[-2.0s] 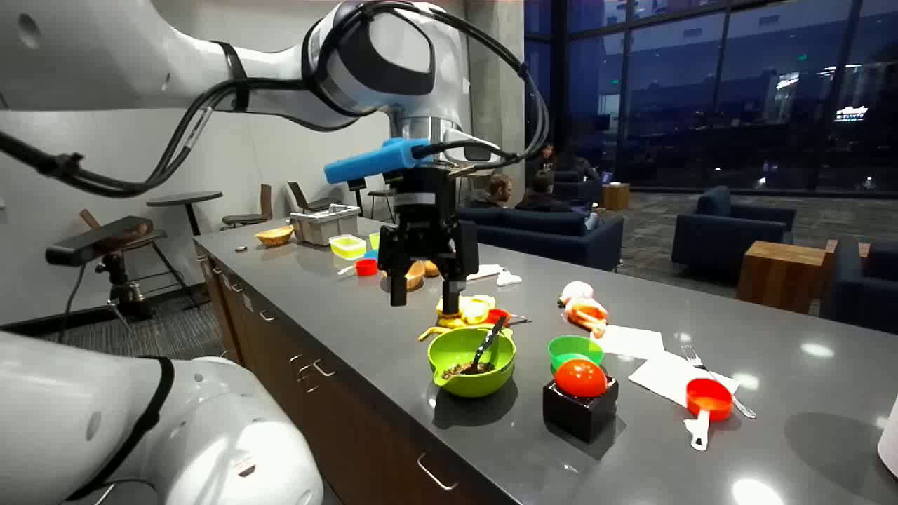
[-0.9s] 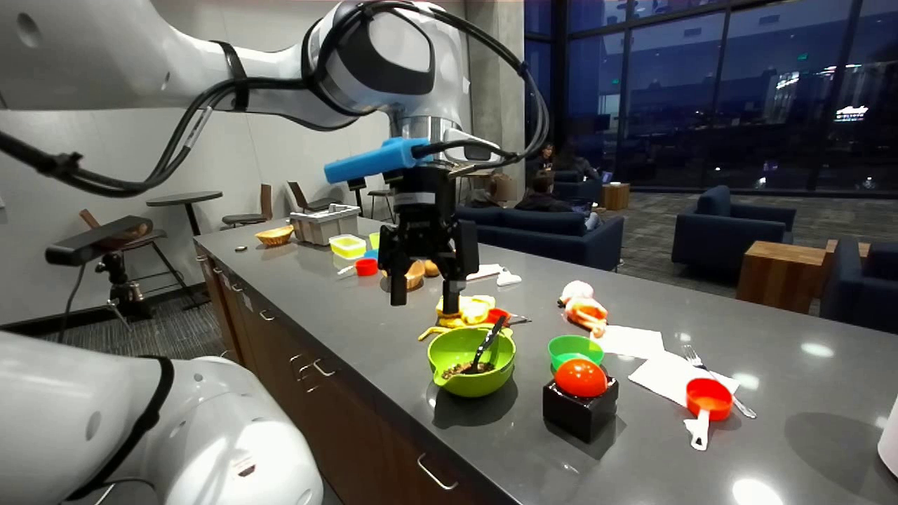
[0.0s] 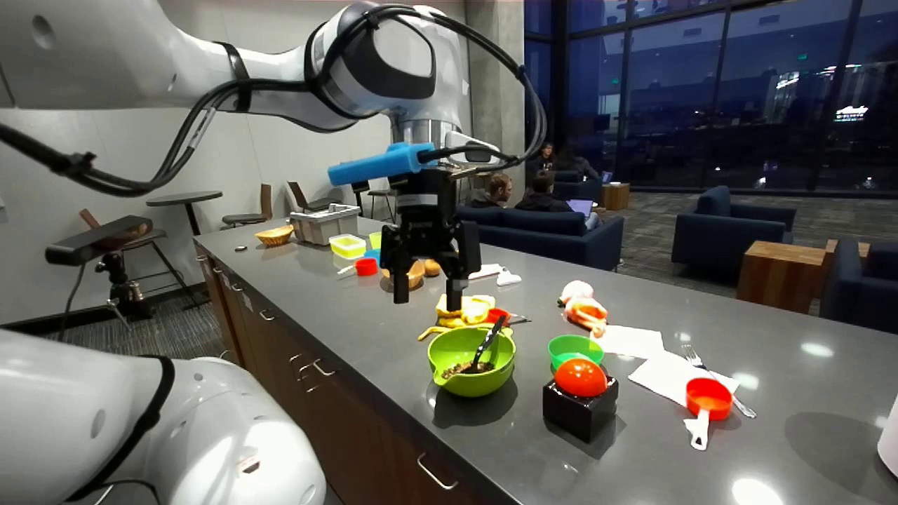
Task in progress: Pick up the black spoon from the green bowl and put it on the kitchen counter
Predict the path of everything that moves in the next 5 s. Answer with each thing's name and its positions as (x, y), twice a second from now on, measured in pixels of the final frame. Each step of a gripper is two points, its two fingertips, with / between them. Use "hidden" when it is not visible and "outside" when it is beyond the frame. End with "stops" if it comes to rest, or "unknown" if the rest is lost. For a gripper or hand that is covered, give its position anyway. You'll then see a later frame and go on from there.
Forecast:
gripper: (454, 312)/(405, 304) (464, 296)/(415, 288) (446, 311)/(403, 291) (445, 319)/(403, 299) (452, 316)/(411, 297) (471, 314)/(437, 297) (487, 328)/(457, 309) (484, 352)/(457, 331) (484, 352)/(458, 331) (486, 341)/(459, 321) (502, 357)/(472, 338)

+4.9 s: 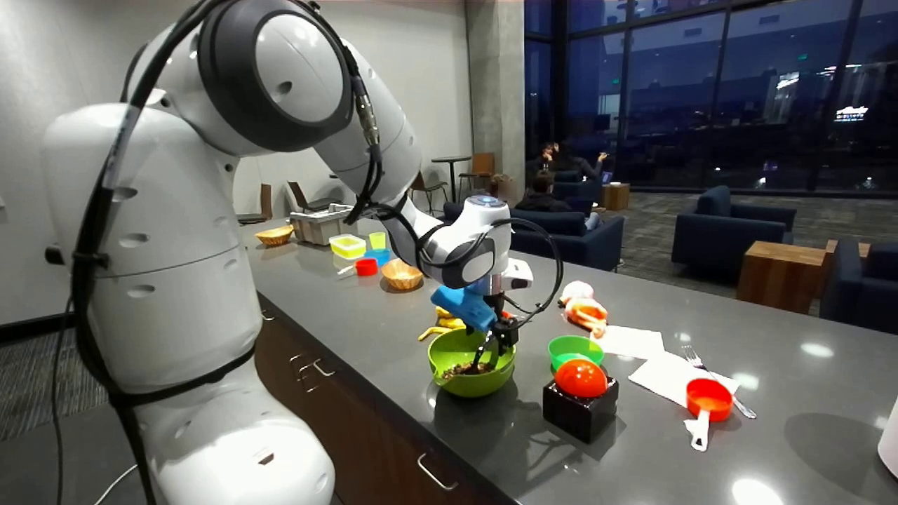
gripper: (501, 353)/(471, 335) (498, 362)/(469, 342) (492, 372)/(467, 350) (482, 374)/(472, 364) (480, 365)/(475, 361) (482, 349)/(477, 345) (464, 335)/(460, 331) (448, 335)/(444, 331) (459, 336)/(444, 321) (485, 338)/(461, 311) (498, 354)/(479, 327)

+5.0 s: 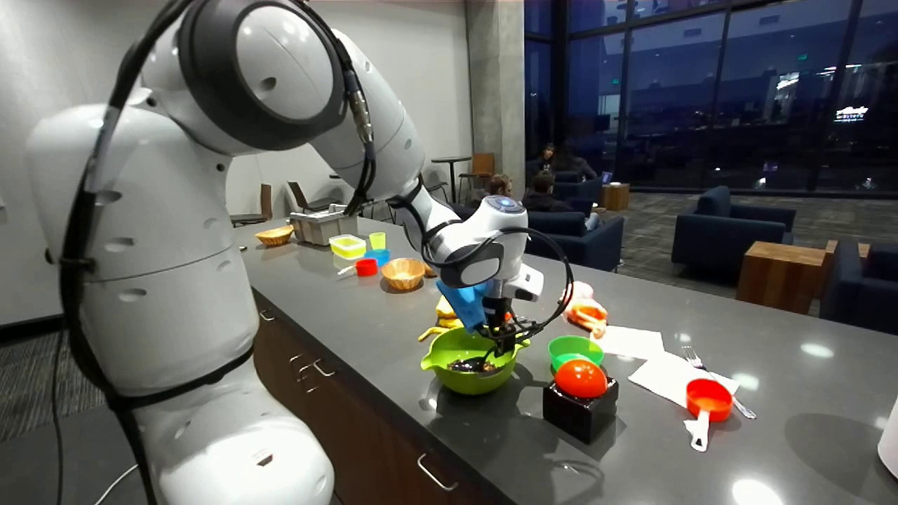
black spoon: (491, 352) (492, 352) (492, 352) (492, 351) (491, 347) (490, 333) (484, 317) (479, 316) (478, 329) (482, 354) (476, 380)
gripper: (498, 354)/(479, 327) (504, 360)/(485, 334) (504, 364)/(491, 344) (500, 355)/(497, 351) (499, 351)/(499, 350) (499, 336)/(498, 335) (497, 318)/(496, 317) (482, 313)/(481, 312) (483, 327)/(482, 326) (480, 346)/(479, 344) (474, 370)/(473, 369)

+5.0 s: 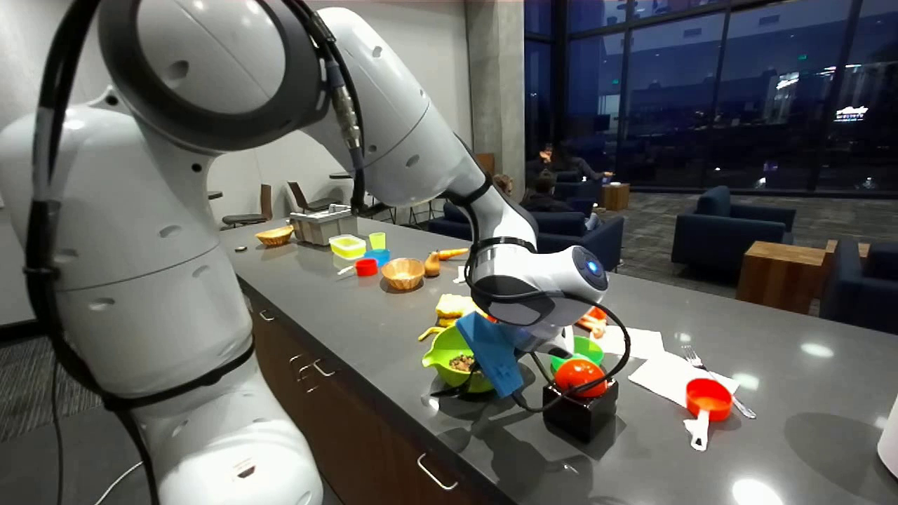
black spoon: (476, 380) (476, 388) (478, 379) (500, 351) (500, 353) (493, 375) (486, 389) (484, 398) stops
gripper: (474, 370)/(473, 369) (475, 377)/(474, 375) (478, 367)/(477, 366) (500, 343)/(499, 341) (503, 346)/(502, 345) (495, 368)/(494, 367) (490, 381)/(489, 379) (487, 385)/(486, 384) (491, 394)/(482, 377) (501, 404)/(480, 366) (516, 405)/(491, 365)

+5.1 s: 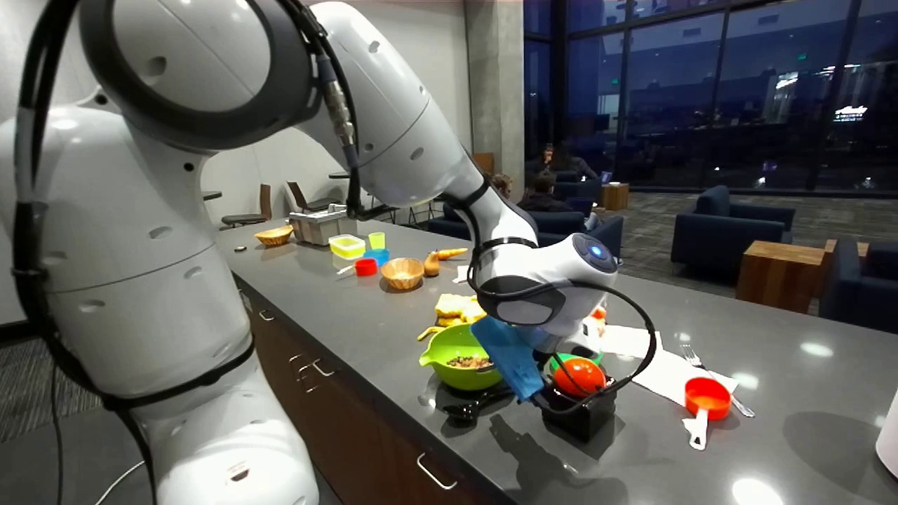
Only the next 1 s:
gripper: (520, 401)/(493, 363) (517, 362)/(488, 336) (496, 337)/(469, 323)

